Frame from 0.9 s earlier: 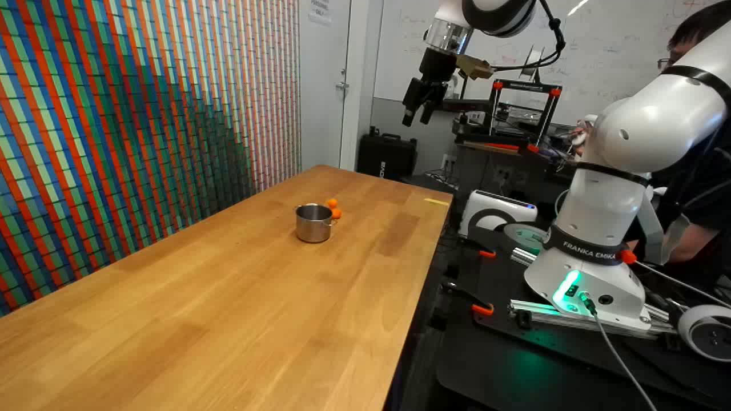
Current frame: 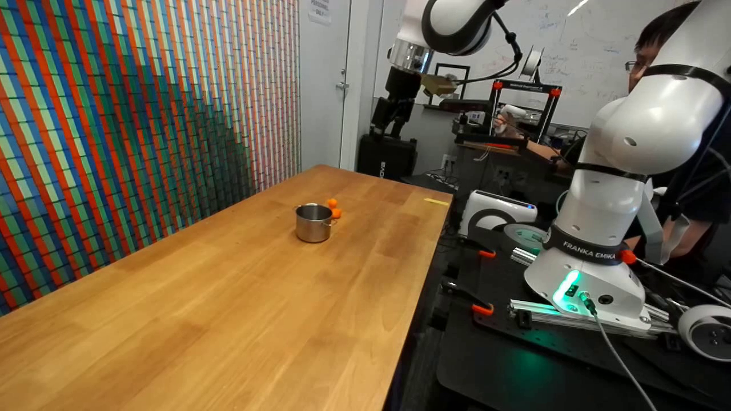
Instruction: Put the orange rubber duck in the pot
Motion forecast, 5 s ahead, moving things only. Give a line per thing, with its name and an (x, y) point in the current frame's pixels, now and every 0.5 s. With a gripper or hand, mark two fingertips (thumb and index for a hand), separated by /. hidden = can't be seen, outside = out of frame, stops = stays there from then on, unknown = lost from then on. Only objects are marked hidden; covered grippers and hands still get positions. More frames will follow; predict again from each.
orange rubber duck: (332, 209) (332, 209) (332, 209) (332, 209) (329, 206) (324, 200) (318, 193) (317, 200) (318, 211) hidden hidden
human hand: (506, 118)/(496, 120) (495, 128)/(484, 130) (487, 140)/(476, 142) (480, 152)/(468, 154) (482, 150)/(471, 152) (493, 136)/(482, 138) (504, 121)/(494, 124) (505, 127)/(494, 130) (502, 140)/(489, 143) (510, 127)/(497, 131) (519, 110)/(506, 114)
gripper: (393, 138)/(377, 143) (359, 159)/(343, 168) (354, 185)/(339, 196) (349, 197)/(334, 210) (343, 211)/(331, 221) (338, 211)/(331, 218) (323, 199)/(315, 204) (323, 186)/(315, 188) (327, 196)/(319, 199) (330, 195)/(314, 202) (334, 174)/(319, 180)

